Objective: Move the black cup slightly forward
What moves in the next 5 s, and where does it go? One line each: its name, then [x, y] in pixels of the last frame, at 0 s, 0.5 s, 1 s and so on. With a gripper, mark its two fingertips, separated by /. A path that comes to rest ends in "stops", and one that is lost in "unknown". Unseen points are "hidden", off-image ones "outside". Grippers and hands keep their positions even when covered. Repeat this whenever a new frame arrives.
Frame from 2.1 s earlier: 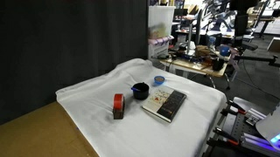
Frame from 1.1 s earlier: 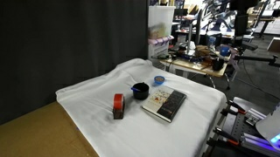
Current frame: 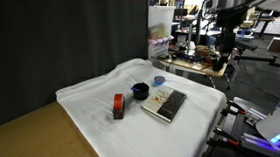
gripper: [222, 51]/[224, 59] [216, 58]/[217, 68] [216, 59]/[217, 68] [206, 65]/[206, 75] [184, 78]/[182, 87] [183, 77]/[181, 86] [183, 78]/[181, 87] [178, 79]/[175, 88] [169, 81]/[166, 89] stops

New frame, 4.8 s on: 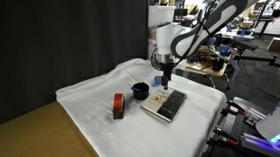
gripper: [169, 80]/[166, 89] [167, 79]/[164, 87] [163, 80]/[161, 87] [163, 80]/[160, 88] [160, 78]/[157, 86] [157, 80]/[153, 88] [155, 81]/[151, 89] [155, 81]/[151, 88] [154, 78]/[150, 85] [151, 80]/[147, 87] [146, 77]/[142, 84]

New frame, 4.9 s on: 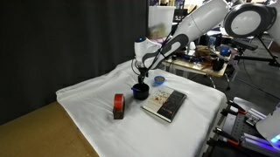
gripper: [147, 77]/[142, 84] [146, 77]/[142, 84] [146, 77]/[142, 84] [148, 79]/[144, 86] [148, 80]/[144, 87] [148, 80]/[144, 87] [148, 81]/[145, 87] [147, 84]/[146, 86] [146, 84]/[146, 85] [146, 84]/[146, 85] [146, 81]/[145, 82]

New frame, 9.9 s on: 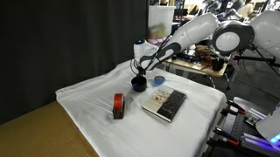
black cup: [139, 84] [139, 84] [139, 84] [139, 84] [139, 84] [139, 84] [138, 82] [136, 81] [135, 81] stops
gripper: [144, 75]/[141, 81] [145, 75]/[141, 82] [145, 75]/[141, 82] [144, 76]/[141, 81] [143, 78]/[142, 80] [142, 78]/[142, 78] [142, 76]/[142, 77] [140, 75]/[140, 75] [139, 75]/[139, 75] stops

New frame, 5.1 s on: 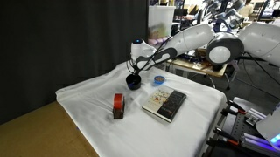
gripper: [137, 76]/[137, 76] [138, 76]/[137, 78] [138, 76]/[137, 78] [139, 75]/[137, 79] [140, 71]/[136, 77] [138, 68]/[133, 75] [135, 62]/[129, 68] [137, 53]/[131, 60] [151, 51]/[145, 58] [158, 51]/[152, 58] [159, 54]/[154, 61]

